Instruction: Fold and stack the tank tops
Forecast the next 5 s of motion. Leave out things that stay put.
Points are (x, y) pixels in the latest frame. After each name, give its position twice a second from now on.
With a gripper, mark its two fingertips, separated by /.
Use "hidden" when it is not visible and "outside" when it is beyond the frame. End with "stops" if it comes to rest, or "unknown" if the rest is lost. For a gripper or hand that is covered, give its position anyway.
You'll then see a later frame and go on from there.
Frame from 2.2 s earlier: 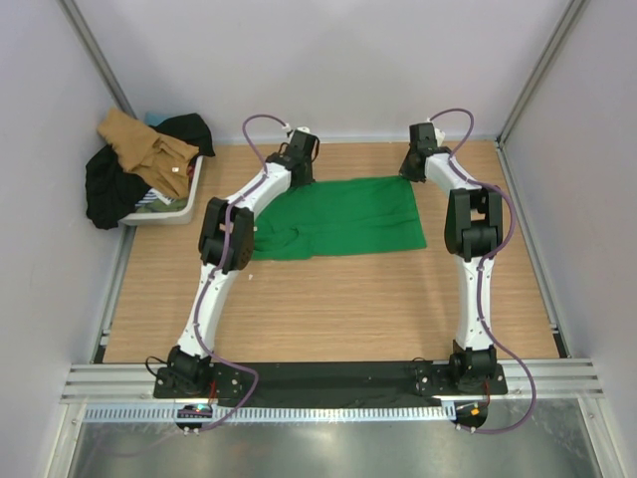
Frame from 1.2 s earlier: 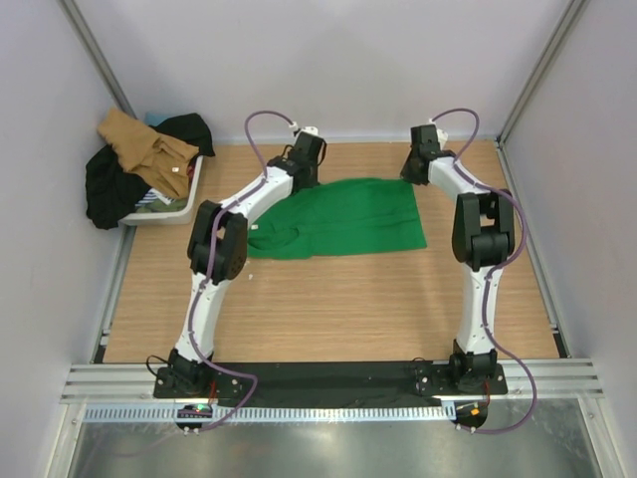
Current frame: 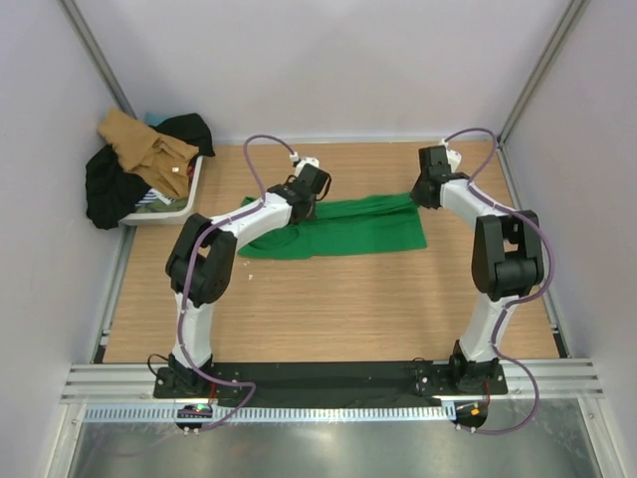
green tank top: (332, 227) (332, 229) (332, 230) (332, 231) (325, 238) (325, 242) (324, 242) (324, 242) (324, 244) (316, 240) (302, 261)
robot's left gripper: (301, 212)/(301, 212) (301, 217)/(301, 217) (299, 225)/(299, 225) (296, 236)/(296, 236) (291, 236)/(291, 236) (278, 232)/(287, 232) (249, 228)/(274, 222) (231, 246)/(244, 236) (244, 224)/(245, 223) (266, 189)/(266, 189) (304, 183)/(304, 183)
robot's right gripper: (418, 201)/(419, 201) (420, 210)/(421, 210) (422, 215)/(423, 215) (422, 228)/(423, 228) (412, 253)/(413, 253) (409, 268)/(410, 269) (409, 269)/(410, 269) (410, 270)/(411, 271) (411, 277)/(412, 277) (373, 302)/(373, 302) (292, 337)/(293, 337)

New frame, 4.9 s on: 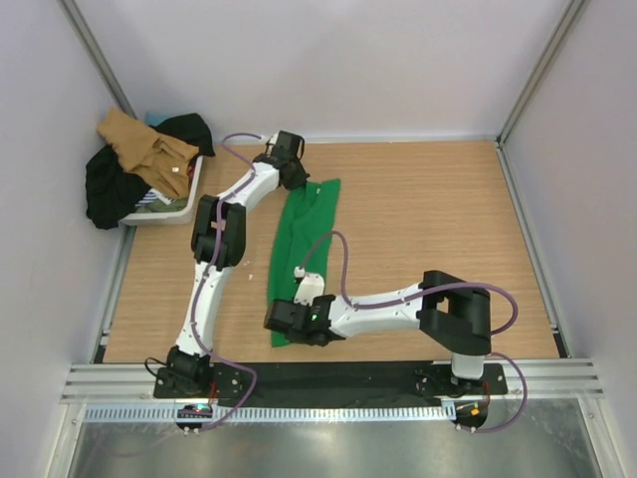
green tank top: (302, 261) (303, 264) (306, 264) (307, 264) (307, 264) (307, 263) (314, 254) (323, 240) stops
robot's left gripper: (303, 183)/(303, 183) (289, 185)/(306, 179) (270, 173)/(298, 162) (252, 183)/(280, 172) (257, 240)/(278, 230) (274, 241)/(289, 234) (290, 230)/(291, 229) (285, 221)/(301, 213) (285, 262)/(305, 257) (288, 301)/(302, 298) (300, 302)/(312, 299)
robot's right gripper: (294, 333)/(295, 333) (290, 343)/(312, 344) (300, 339)/(330, 337) (341, 252)/(360, 256) (330, 225)/(345, 230) (334, 216)/(339, 218) (342, 204)/(342, 204) (344, 187)/(358, 193) (356, 242)/(367, 245) (347, 288)/(354, 289) (354, 314)/(358, 314)

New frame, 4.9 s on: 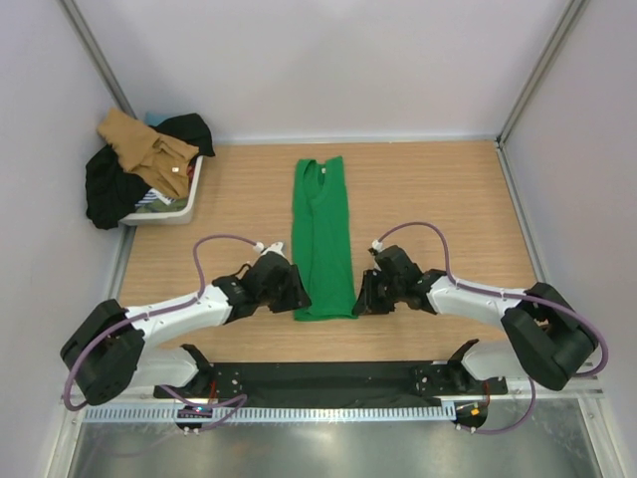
green tank top: (323, 240) (323, 240) (323, 240) (323, 240) (323, 240) (323, 240) (322, 229) (322, 215) (321, 206) (320, 202) (321, 199)
robot's left gripper: (298, 304)/(310, 301) (318, 304)/(322, 303) (316, 323)/(322, 323) (296, 309)/(318, 308) (290, 312)/(307, 310) (306, 311)/(306, 311) (302, 285)/(302, 285) (300, 249)/(300, 249) (299, 211)/(299, 211) (296, 198)/(297, 198) (299, 195)/(300, 195)
robot's right gripper: (353, 312)/(357, 312) (358, 317)/(361, 317) (358, 316)/(366, 316) (353, 307)/(365, 308) (349, 309)/(359, 310) (352, 311)/(352, 311) (345, 282)/(345, 282) (349, 240)/(349, 240) (351, 208)/(351, 208) (348, 191)/(348, 191) (350, 189)/(350, 189)

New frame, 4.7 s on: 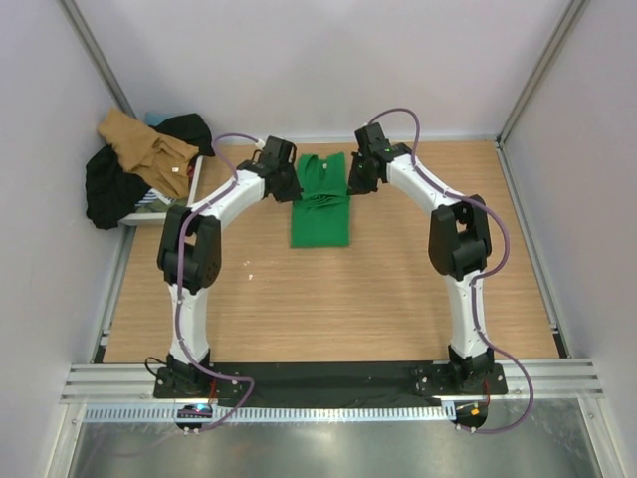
green tank top: (320, 201) (321, 197) (321, 195) (321, 196) (328, 207) (341, 227) (345, 234) (345, 234) (340, 243) stops
robot's left gripper: (299, 197)/(300, 197) (286, 195)/(308, 186) (280, 195)/(303, 186) (295, 234)/(308, 230) (298, 249)/(298, 249) (294, 284)/(299, 284) (300, 276)/(313, 275) (310, 278)/(320, 277) (313, 289)/(313, 289) (308, 292)/(309, 292) (307, 292)/(307, 292)
robot's right gripper: (350, 193)/(350, 193) (343, 179)/(357, 184) (347, 193)/(361, 198) (344, 230)/(351, 232) (351, 249)/(351, 249) (369, 282)/(378, 283) (376, 272)/(379, 272) (363, 252)/(364, 252) (338, 236)/(339, 237) (318, 260)/(319, 260) (322, 263)/(322, 263)

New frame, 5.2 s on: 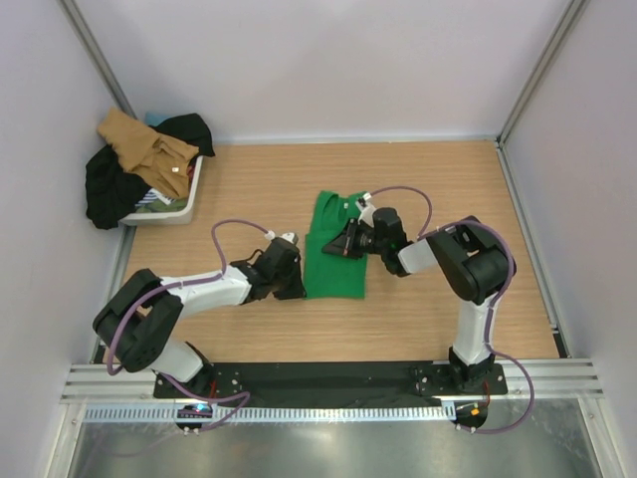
green tank top: (336, 246) (338, 250) (339, 254) (339, 258) (338, 260) (337, 265) (337, 257) (339, 240) (339, 221) (342, 245) (344, 256)
robot's left gripper: (305, 294)/(305, 294) (303, 295)/(303, 295) (312, 302)/(312, 302) (312, 311)/(312, 311) (313, 313)/(313, 313) (311, 315)/(311, 315) (315, 298)/(315, 298) (309, 259)/(309, 259) (316, 229)/(316, 229) (315, 281)/(315, 281) (317, 296)/(317, 296)
robot's right gripper: (324, 249)/(324, 249) (333, 233)/(336, 234) (350, 237)/(361, 239) (364, 300)/(376, 300) (367, 309)/(369, 310) (373, 307)/(373, 307) (376, 282)/(376, 282) (377, 245)/(377, 245) (376, 220)/(376, 220) (379, 265)/(379, 265) (386, 277)/(386, 277)

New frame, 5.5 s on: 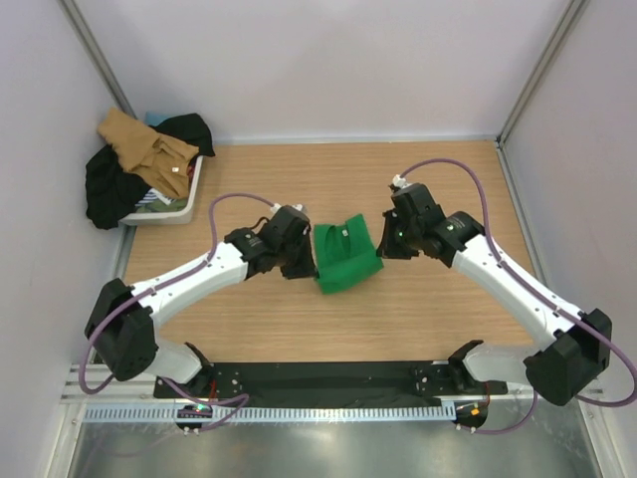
green tank top: (346, 254) (349, 238) (349, 219) (349, 216) (349, 216) (348, 218) (343, 221) stops
robot's left gripper: (317, 274)/(317, 274) (319, 236)/(319, 236) (321, 198)/(321, 198) (309, 199)/(329, 188) (322, 182)/(329, 179) (337, 233)/(337, 233) (324, 232)/(324, 231) (317, 221)/(317, 220) (309, 240)/(309, 240) (293, 236)/(294, 236) (275, 248)/(275, 248)
robot's right gripper: (380, 253)/(380, 253) (382, 224)/(382, 224) (373, 188)/(373, 188) (366, 189)/(378, 194) (374, 179)/(375, 180) (360, 231)/(360, 231) (367, 223)/(367, 223) (338, 198)/(338, 198) (331, 203)/(331, 203) (341, 190)/(349, 195) (368, 226)/(381, 229)

